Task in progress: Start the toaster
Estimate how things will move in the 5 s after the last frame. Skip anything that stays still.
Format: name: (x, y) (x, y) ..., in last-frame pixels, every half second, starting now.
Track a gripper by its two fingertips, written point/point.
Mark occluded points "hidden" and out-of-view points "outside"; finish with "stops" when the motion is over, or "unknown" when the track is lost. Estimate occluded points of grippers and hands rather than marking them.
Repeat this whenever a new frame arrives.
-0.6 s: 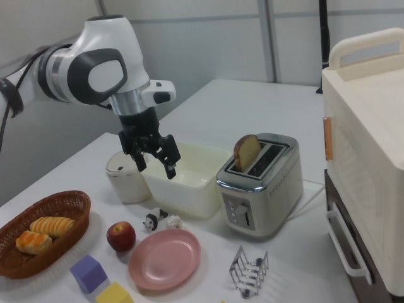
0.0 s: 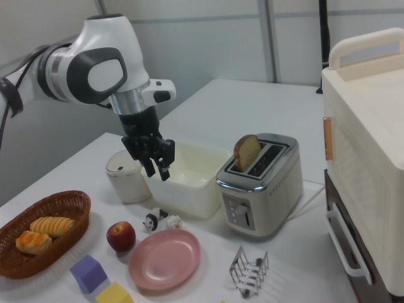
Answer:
toaster lever: (241, 210) (241, 210) (241, 210) (241, 210) (241, 210) (241, 211) (242, 213) (243, 219) (244, 229) (244, 229) (243, 222)
gripper: (168, 179)/(152, 175) (160, 178)/(160, 178) (180, 176)/(179, 176) (219, 187)/(218, 187) (240, 204)/(240, 204) (244, 208)/(244, 208) (239, 208)/(239, 208) (244, 216)/(244, 216) (245, 227)/(245, 227) (245, 228)/(245, 228) (245, 224)/(245, 223)

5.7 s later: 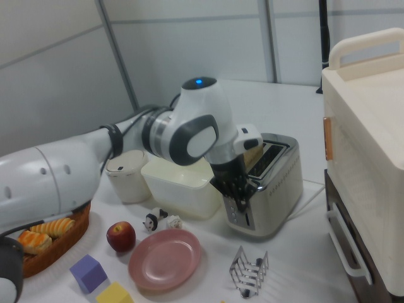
gripper: (244, 209)/(244, 209) (235, 197)/(234, 197) (219, 182)/(218, 182) (206, 176)/(206, 176) (196, 170)/(196, 170) (195, 169)/(195, 168) (179, 171)/(179, 171) (165, 168)/(165, 168) (144, 168)/(143, 168) (141, 168)/(135, 166) (152, 165)/(122, 159)

